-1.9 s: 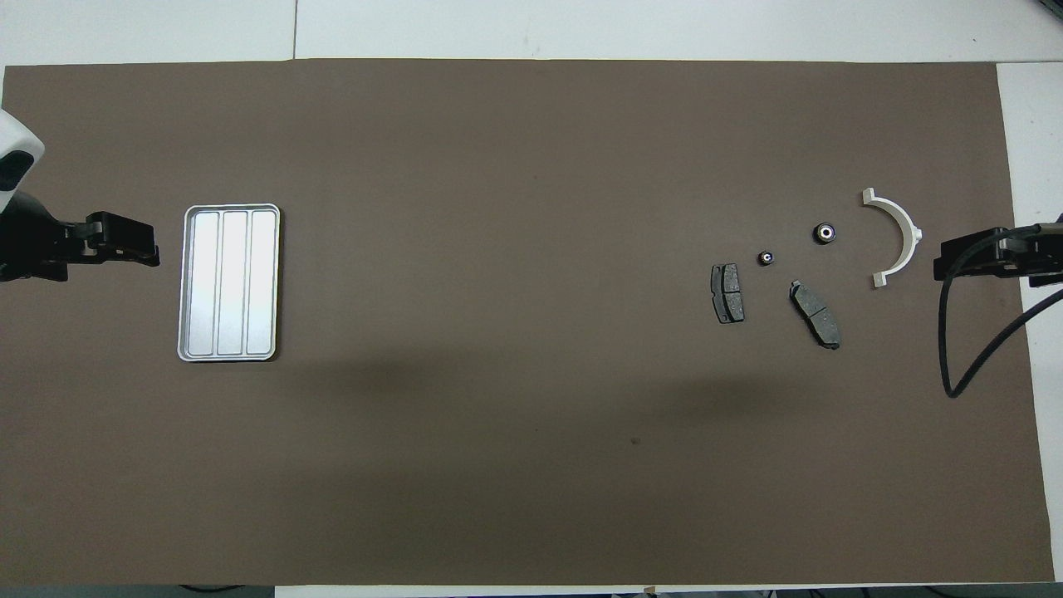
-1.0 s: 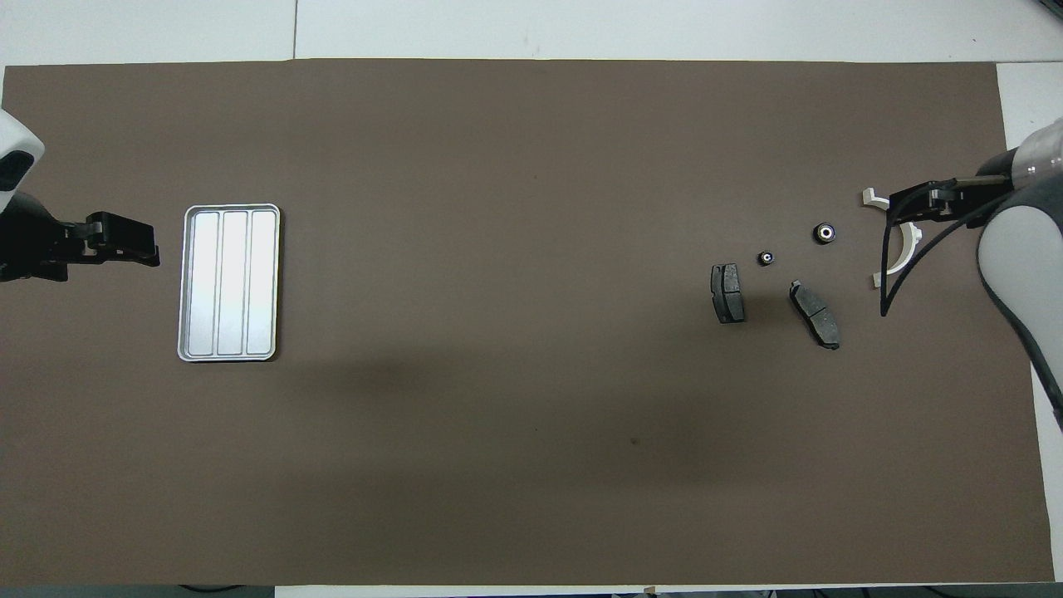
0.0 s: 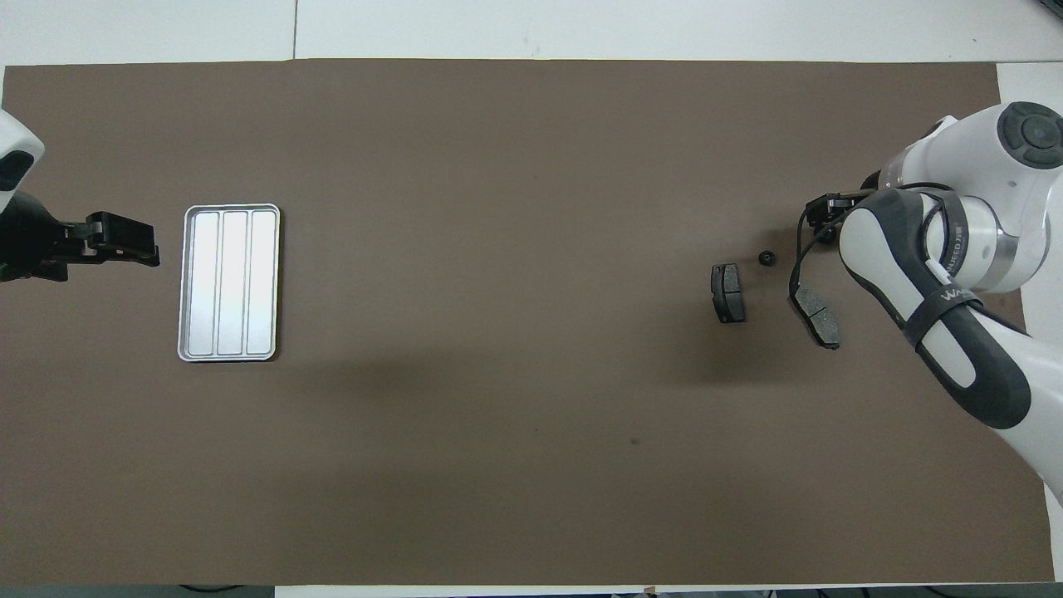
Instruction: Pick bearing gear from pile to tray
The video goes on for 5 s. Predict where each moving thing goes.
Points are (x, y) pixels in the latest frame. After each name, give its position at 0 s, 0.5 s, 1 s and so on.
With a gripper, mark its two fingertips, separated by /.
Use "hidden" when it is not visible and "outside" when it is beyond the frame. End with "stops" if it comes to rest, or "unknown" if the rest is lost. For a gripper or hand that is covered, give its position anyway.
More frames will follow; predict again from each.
larger black bearing gear: (824, 233) (824, 233) hidden hidden hidden hidden hidden hidden hidden hidden (535, 296)
robot's right gripper: (868, 215)/(815, 217) (859, 222)/(808, 224) (843, 229)/(810, 231) (832, 227)/(811, 228) (793, 197)/(766, 196) (586, 282)/(559, 280) (568, 292)/(544, 291) (541, 300)/(519, 298) (540, 296)/(519, 295) (550, 292)/(524, 289) (589, 257)/(529, 247)

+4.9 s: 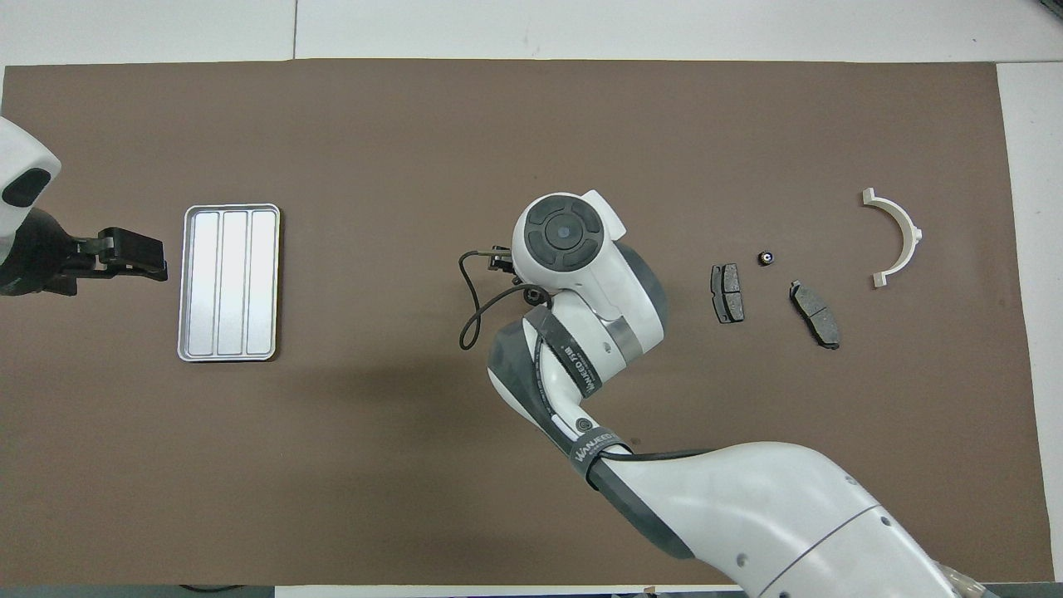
larger black bearing gear: (535, 296) (535, 296) (535, 296) (535, 296) hidden hidden hidden hidden (402, 274) (326, 282) (257, 299)
robot's left gripper: (157, 269)/(70, 284) (246, 262)/(169, 291) (437, 264)/(375, 299) (538, 279)/(487, 310) (556, 273)/(508, 304) (555, 273)/(508, 304) (544, 280)/(516, 300) (531, 279)/(514, 291) (442, 256)/(422, 268) (331, 273)/(308, 281) (261, 288)/(238, 295)
robot's right gripper: (574, 272)/(516, 264) (709, 191)/(642, 191) (805, 189)/(741, 194) (784, 221)/(725, 226) (801, 223)/(742, 230) (798, 237)/(740, 244) (795, 254)/(738, 261) stops

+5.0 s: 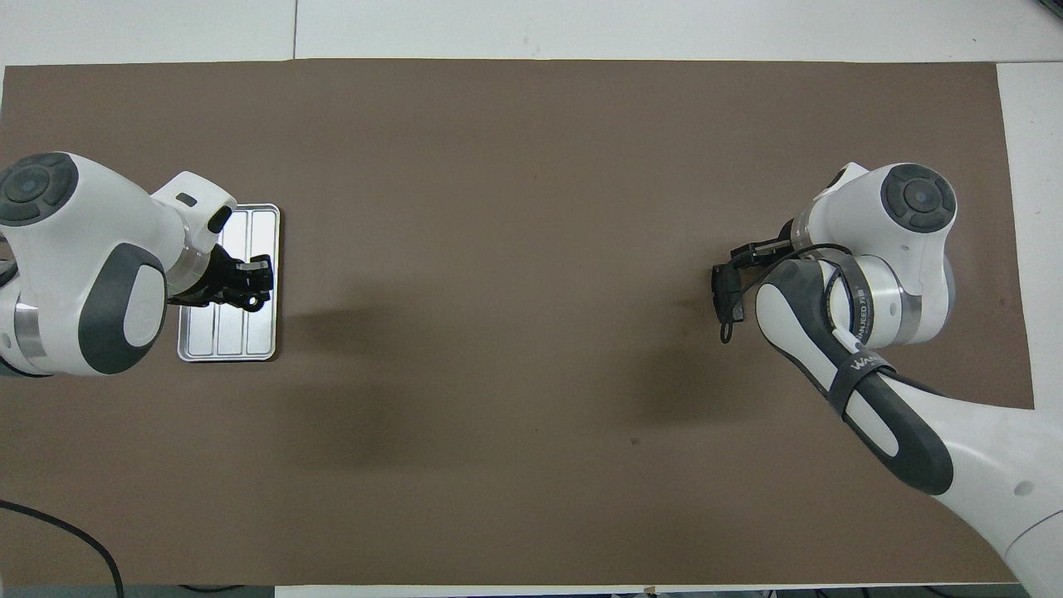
larger black bearing gear: (252, 301) (226, 307) (235, 313) (240, 317) (242, 319) (240, 321) (239, 322) (239, 322) hidden hidden (239, 322)
robot's left gripper: (262, 292)/(239, 298) (235, 296)/(213, 302) (244, 304)/(223, 309) (249, 306)/(228, 311) (250, 307)/(230, 312) (250, 310)/(230, 315) (246, 313)/(222, 319) (243, 303)/(213, 311) (266, 271)/(229, 286) (393, 262)/(346, 289) (529, 264)/(482, 293)
robot's right gripper: (799, 251)/(743, 260) (798, 252)/(742, 261) (783, 256)/(752, 260) (780, 242)/(766, 244) (693, 222)/(677, 221) (567, 278)/(551, 276) (543, 287)/(528, 285) (543, 285)/(529, 283) (553, 281)/(524, 276) (646, 213)/(584, 207) (845, 170)/(774, 184)

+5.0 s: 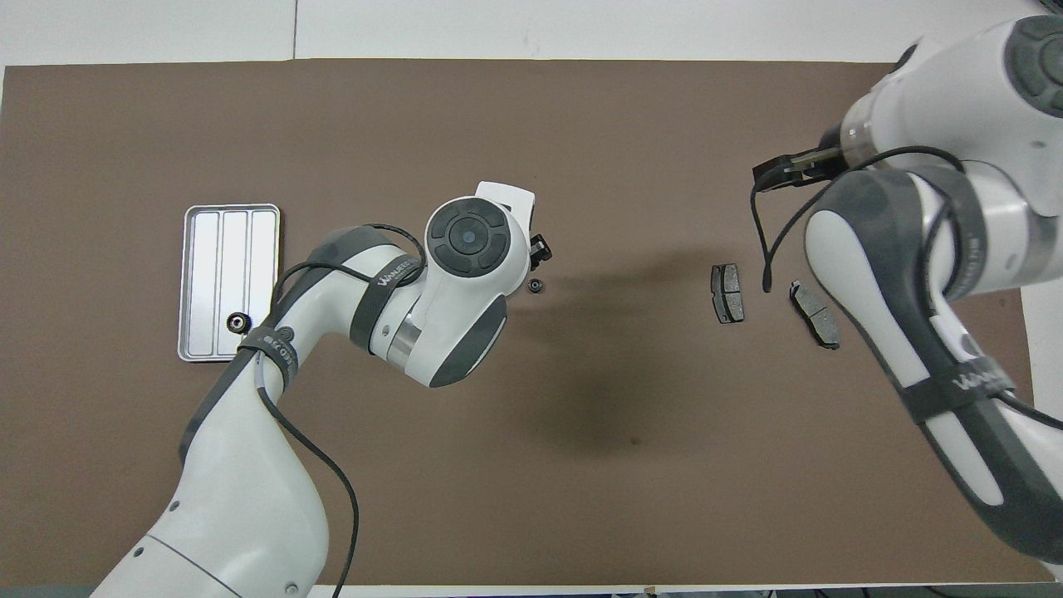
smaller black bearing gear: (536, 286) hidden hidden hidden hidden (311, 234) (267, 236) (224, 245) (225, 261) stops
robot's left gripper: (526, 263)/(479, 292) (545, 260)/(503, 288) (541, 263)/(509, 286) (547, 268)/(517, 290) (536, 272)/(525, 281) (382, 229)/(368, 237) (261, 226)/(245, 231) (223, 236)/(209, 240) (228, 254)/(214, 258) (230, 260)/(216, 264) (238, 256)/(201, 267)
robot's right gripper: (834, 169)/(764, 182) (968, 230)/(882, 243) (970, 266)/(886, 274) (994, 262)/(905, 270) (996, 262)/(908, 270) (1000, 264)/(911, 269) stops

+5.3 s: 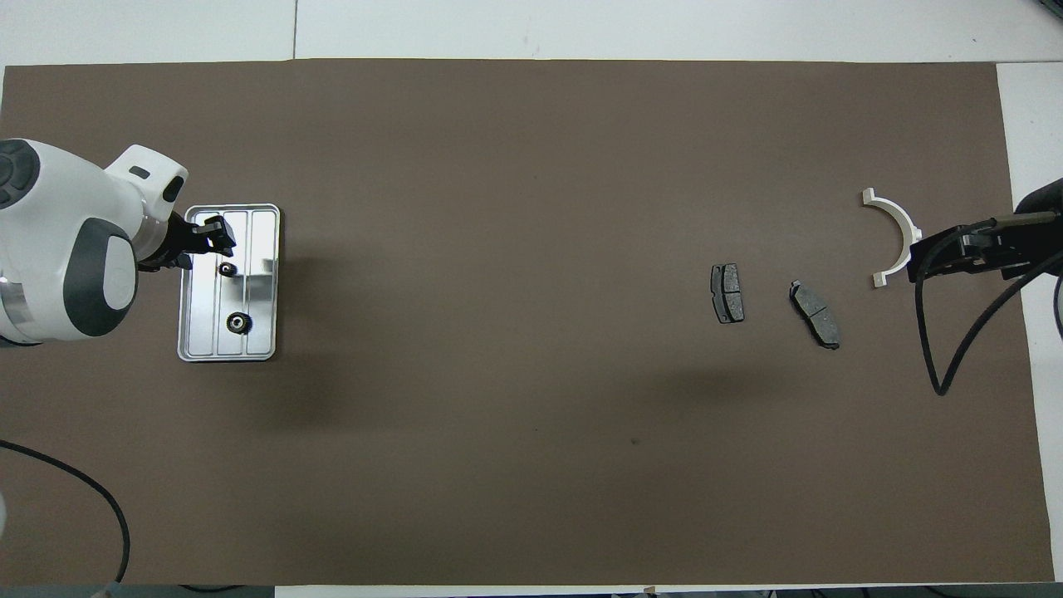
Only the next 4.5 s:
robot's left gripper: (224, 248)/(187, 260) (185, 235)/(120, 260) (148, 242)/(71, 269) (157, 250)/(79, 275) (157, 249)/(79, 274) (151, 243)/(72, 264) (134, 242)/(53, 264) (121, 241)/(36, 263) stops

